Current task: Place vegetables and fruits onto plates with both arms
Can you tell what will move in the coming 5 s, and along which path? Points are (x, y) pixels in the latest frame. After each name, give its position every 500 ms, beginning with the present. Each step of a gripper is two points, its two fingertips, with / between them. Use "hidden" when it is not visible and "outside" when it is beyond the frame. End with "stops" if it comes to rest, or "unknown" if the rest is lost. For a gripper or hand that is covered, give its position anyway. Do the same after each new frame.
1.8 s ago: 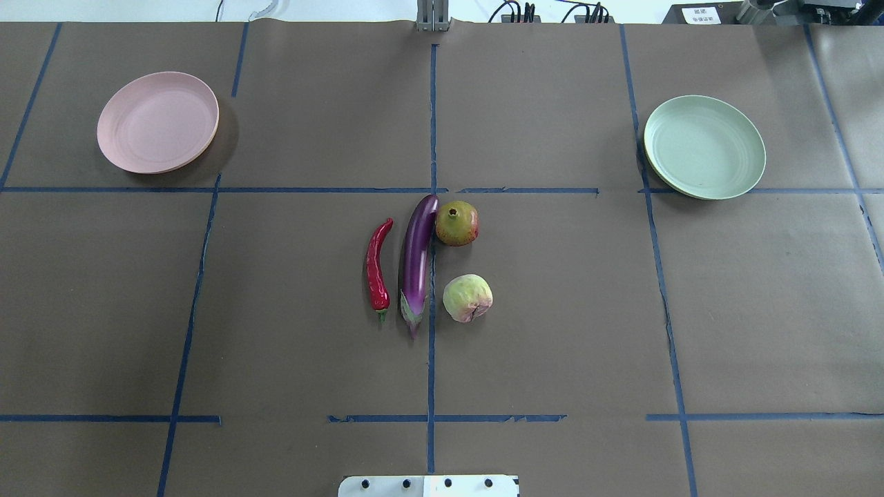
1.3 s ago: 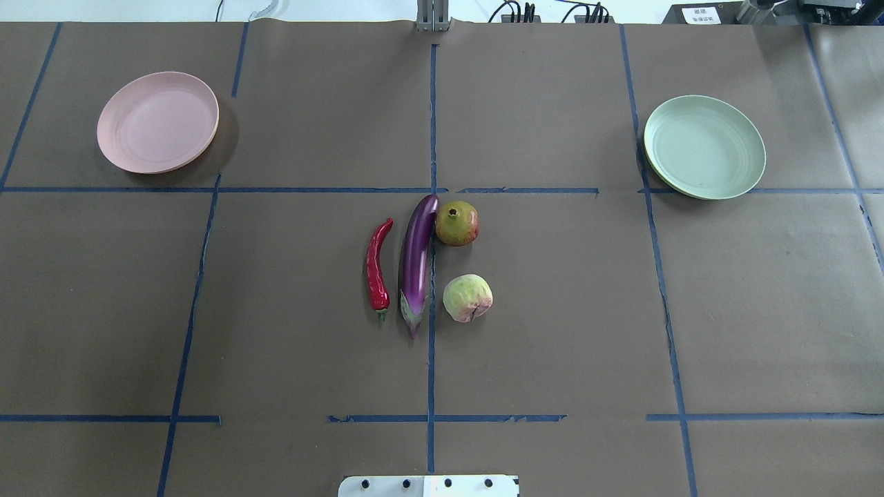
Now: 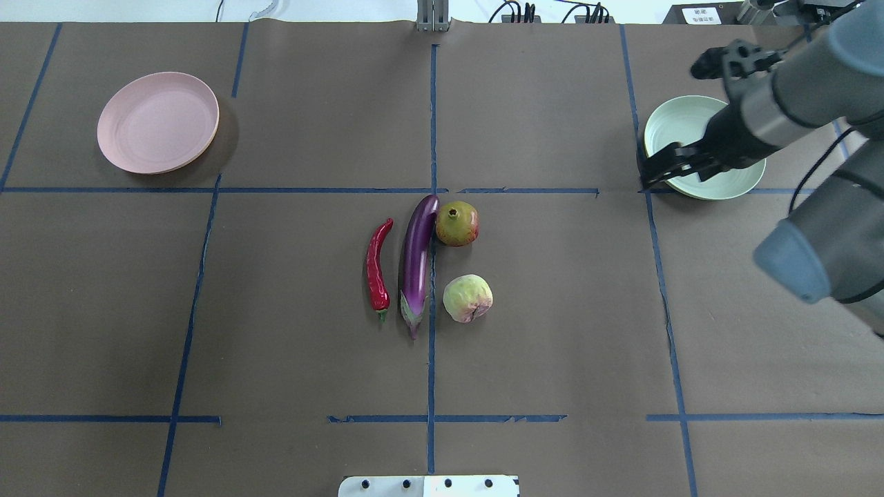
pale green peach: (467, 298) (467, 298) (467, 298) (467, 298) (467, 298) (493, 262) (555, 210) (660, 147) (710, 141) (718, 153) (717, 152)
robot's right gripper: (647, 185)/(698, 176) (482, 251)/(538, 243) (433, 280)/(488, 271) (440, 296)/(492, 284) (441, 303)/(490, 291) (447, 279)/(493, 270) (531, 196)/(579, 184) (643, 136)/(682, 120) (690, 147)/(724, 131) (697, 154)/(735, 136) (664, 134)/(707, 118)

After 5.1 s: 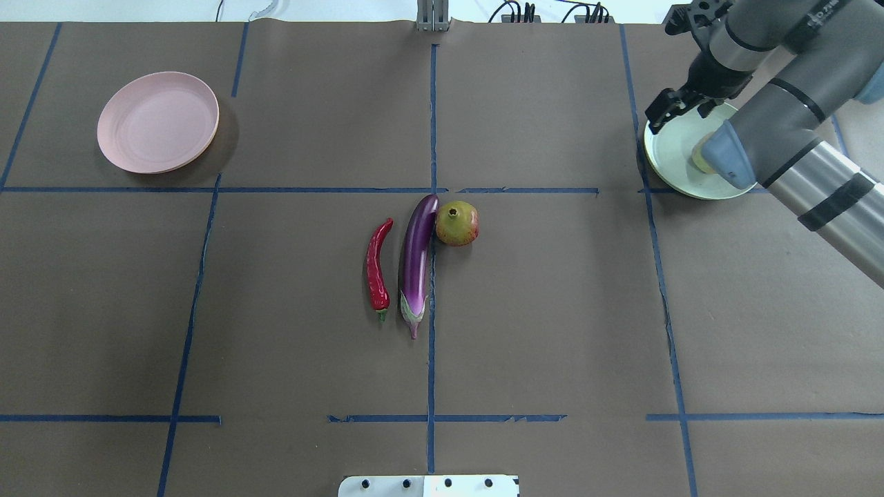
red-green pomegranate: (457, 224) (457, 224) (457, 224) (457, 224) (457, 224) (457, 224) (456, 223) (464, 179) (583, 114) (682, 116) (677, 143)
robot's right gripper: (654, 132)/(698, 117) (508, 162)/(561, 155) (421, 217)/(474, 213) (415, 223)/(466, 215) (429, 228)/(478, 216) (433, 234)/(482, 222) (436, 231)/(477, 221) (444, 187)/(486, 180) (556, 119)/(596, 106) (665, 125)/(700, 109) (661, 154)/(694, 139)

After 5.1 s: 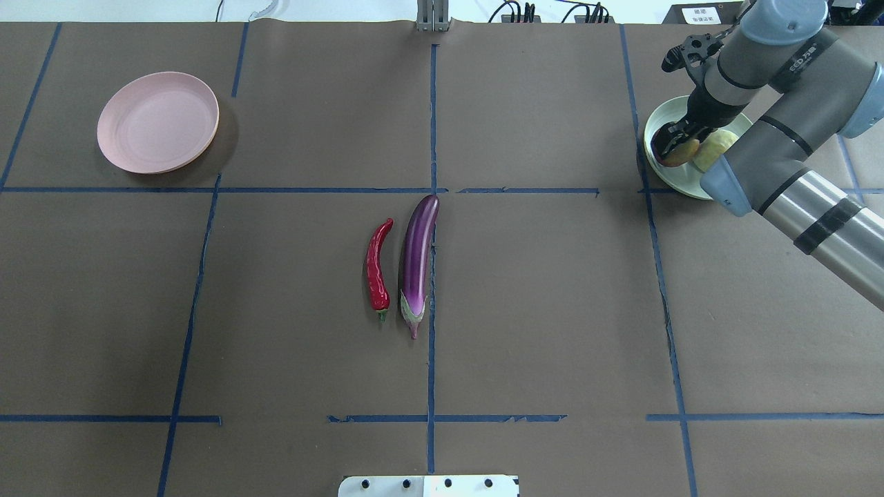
purple eggplant: (417, 262) (417, 262) (417, 262) (417, 262) (417, 262) (417, 262) (417, 262) (417, 262) (421, 254) (355, 197) (239, 106)
robot's left gripper: outside outside outside (12, 152)/(62, 166) (165, 181)/(215, 188) (292, 219)/(347, 219) (377, 254)/(430, 252) (391, 279)/(441, 278) (412, 279)/(434, 279) (383, 210)/(400, 207) (235, 124)/(251, 120)
robot's right gripper: (660, 155)/(694, 140) (652, 145)/(693, 126) (708, 102)/(756, 81) (842, 119)/outside outside outside outside stops

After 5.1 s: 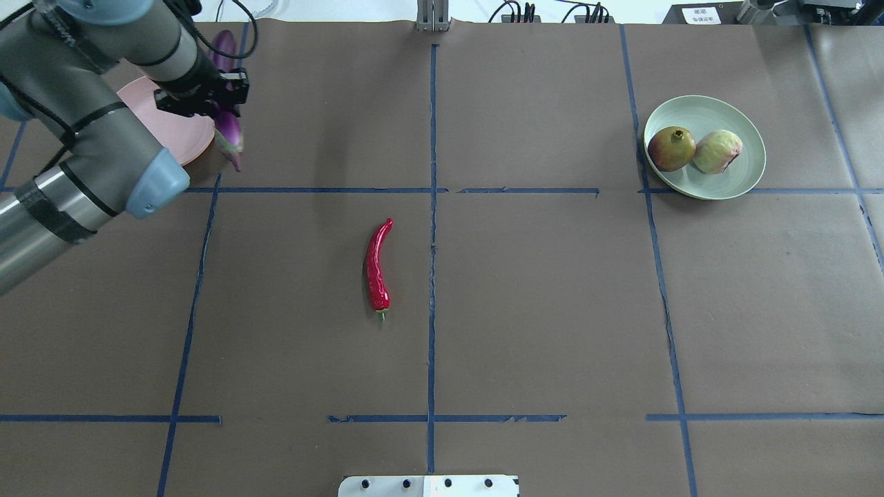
purple eggplant: (226, 97) (154, 89) (142, 104) (135, 112) stops
red chili pepper: (377, 268) (377, 268) (377, 268) (377, 268) (377, 268) (377, 268) (372, 258) (359, 231) (242, 142) (177, 106) (157, 110)
robot's left gripper: (221, 120)/(237, 116) (143, 107)/(159, 106) (125, 137)/(156, 136) (140, 127)/(190, 124) (260, 213)/(312, 211) (339, 292)/(391, 286) (355, 303)/(389, 298) (350, 265)/(366, 262) (238, 165)/(255, 161) (147, 126)/(164, 125) (139, 129)/(174, 128)

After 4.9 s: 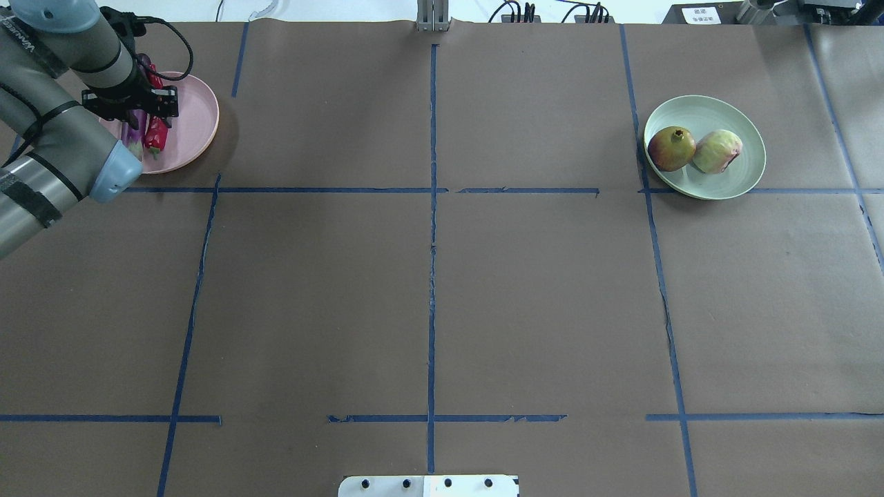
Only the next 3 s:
robot's left gripper: (141, 129)/(170, 128) (97, 132)/(150, 136) outside/(6, 146) outside outside stops

